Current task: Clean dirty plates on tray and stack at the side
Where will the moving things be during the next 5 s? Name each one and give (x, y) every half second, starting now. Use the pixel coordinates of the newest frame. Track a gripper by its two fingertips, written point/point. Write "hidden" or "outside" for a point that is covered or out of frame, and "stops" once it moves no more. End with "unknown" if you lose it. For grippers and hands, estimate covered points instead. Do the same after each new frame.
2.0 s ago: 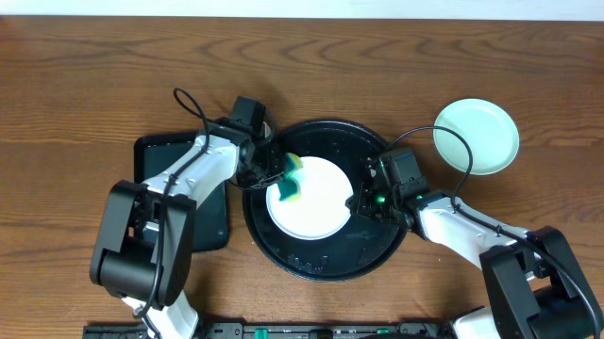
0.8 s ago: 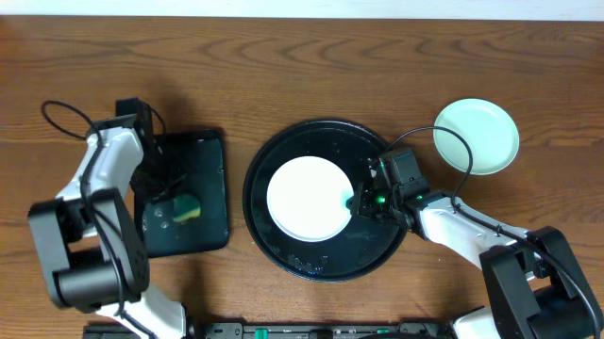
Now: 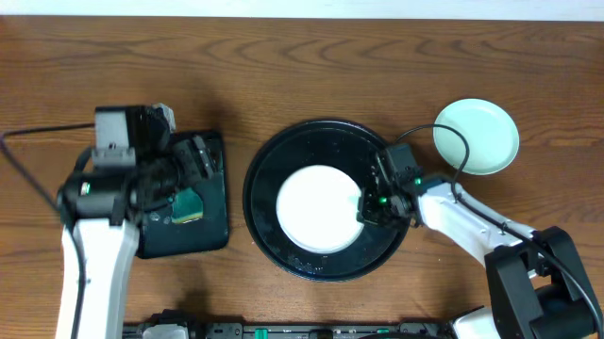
white plate: (320, 209) (354, 215) (352, 169) (359, 160) (367, 150) (363, 146) (367, 152) (367, 154) (346, 166) (334, 164) (417, 122)
robot's left gripper: (180, 170)/(215, 156) (181, 172)/(217, 159) (185, 179)/(221, 164) (185, 181)/(221, 166) stops
robot's right gripper: (361, 219)/(361, 219) (398, 218)/(398, 218) (394, 166)/(394, 166) (394, 143)/(394, 143) (396, 129)/(396, 129) (382, 117)/(382, 117) (365, 131)/(365, 131) (364, 132)/(364, 132) (355, 139)/(355, 139) (355, 146)/(355, 146) (473, 125)/(473, 125)

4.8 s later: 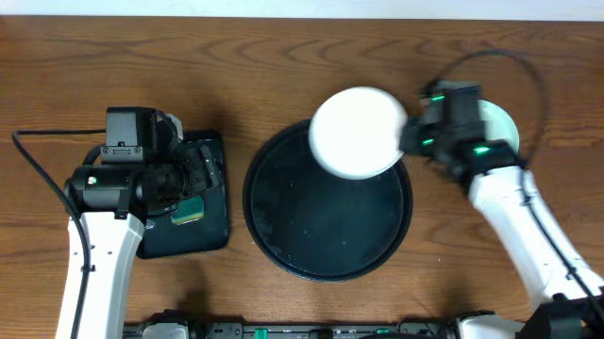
white plate: (358, 133) (478, 117) (481, 138) (481, 138) (480, 137) (479, 137) (476, 134) stops
robot's left gripper: (185, 184)/(221, 169) (185, 183)/(221, 169) (185, 183)/(221, 168) (185, 183)/(221, 168) (185, 183)/(221, 168) (185, 183)/(221, 168) (185, 183)/(221, 169) (172, 172)/(212, 163) (136, 240)/(191, 251) (128, 242)/(185, 251) (132, 247)/(188, 257)
robot's right gripper: (411, 127)/(411, 127) (528, 145)/(528, 145) (513, 163)/(515, 166) (508, 130)/(524, 147) (508, 177)/(508, 177) (509, 169)/(509, 169) (491, 158)/(491, 158) (478, 104)/(523, 114) (474, 118)/(528, 129) (470, 130)/(523, 141) (470, 130)/(523, 141)

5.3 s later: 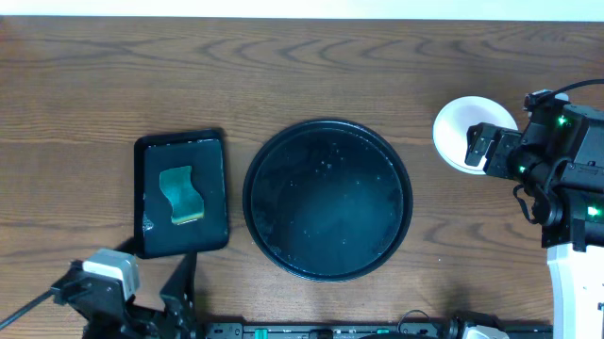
robot's left gripper: (137, 240)/(192, 251) (146, 174)/(199, 185) (156, 177)/(204, 188) (169, 179)/(209, 186) (162, 195)/(200, 191) (154, 197)/(193, 190) stops
robot's right gripper: (470, 130)/(523, 141) (470, 130)/(523, 141) (470, 130)/(523, 141) (470, 130)/(523, 141) (470, 130)/(523, 141) (470, 130)/(523, 141) (470, 130)/(523, 141) (471, 132)/(524, 142) (448, 210)/(502, 211) (419, 189)/(467, 180) (409, 200)/(456, 186)

